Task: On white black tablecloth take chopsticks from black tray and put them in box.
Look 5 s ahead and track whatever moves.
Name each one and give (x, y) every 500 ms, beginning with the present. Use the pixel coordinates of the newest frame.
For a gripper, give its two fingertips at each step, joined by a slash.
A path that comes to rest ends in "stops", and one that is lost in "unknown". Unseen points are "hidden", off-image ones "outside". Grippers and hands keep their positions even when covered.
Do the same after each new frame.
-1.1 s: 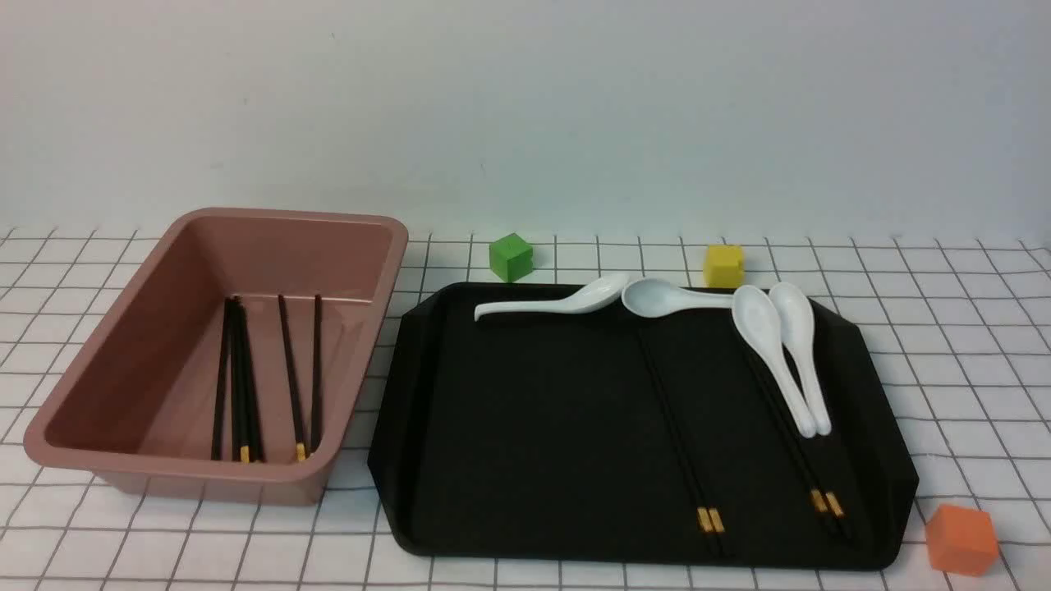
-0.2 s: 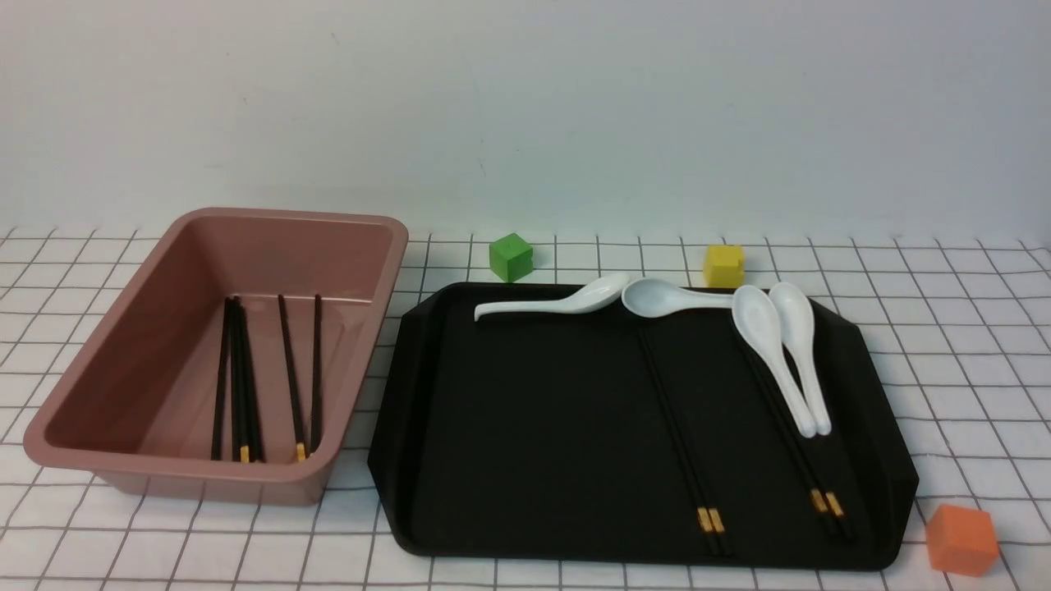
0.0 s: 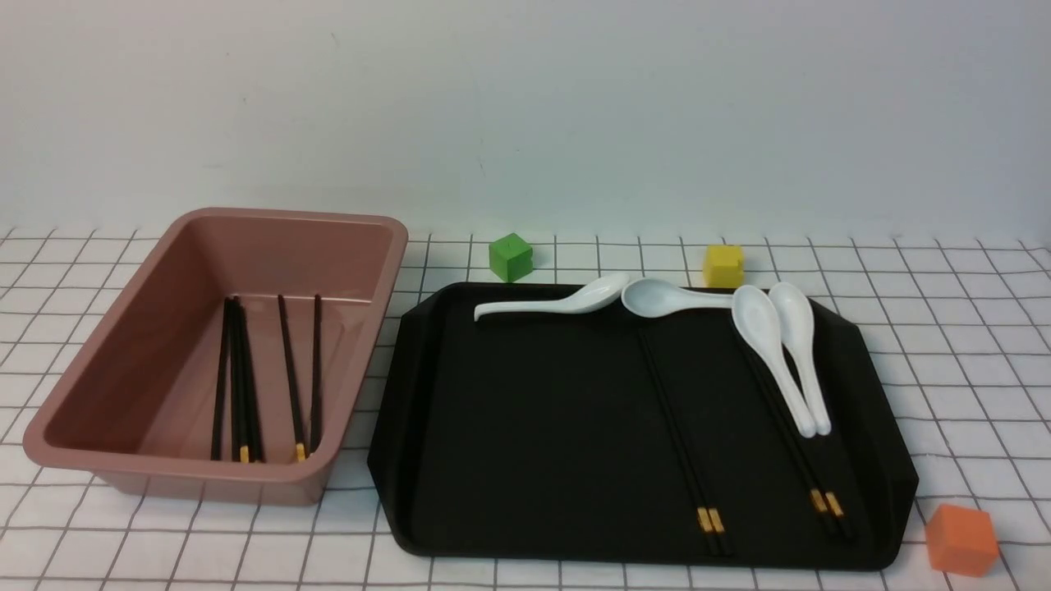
pair of black chopsticks with gold bands: (680, 437) (680, 437) (680, 437) (680, 437) (680, 437) (543, 344) (356, 218) (256, 362) (277, 383) stops
robot's right gripper: outside outside outside (843, 545)/(852, 545) (689, 498)/(725, 492) (693, 519)/(712, 516) (403, 327)/(424, 323) (258, 383)/(290, 374) (534, 142)/(534, 142) (755, 401)/(757, 399) (763, 424)/(767, 421)

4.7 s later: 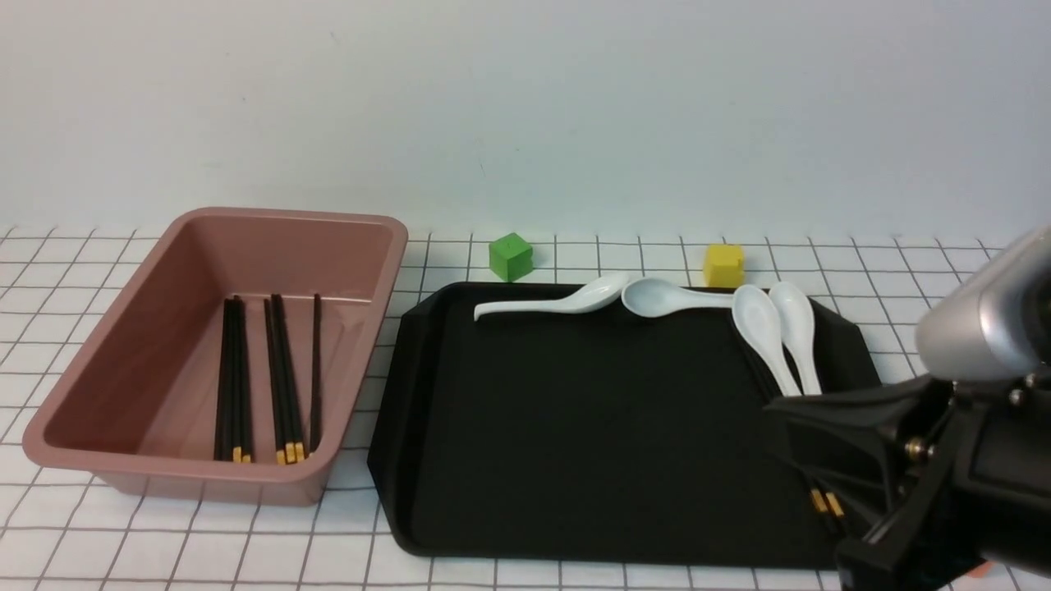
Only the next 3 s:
robot's right gripper: (764, 420)/(767, 418) (810, 421)/(815, 416) outside outside stops

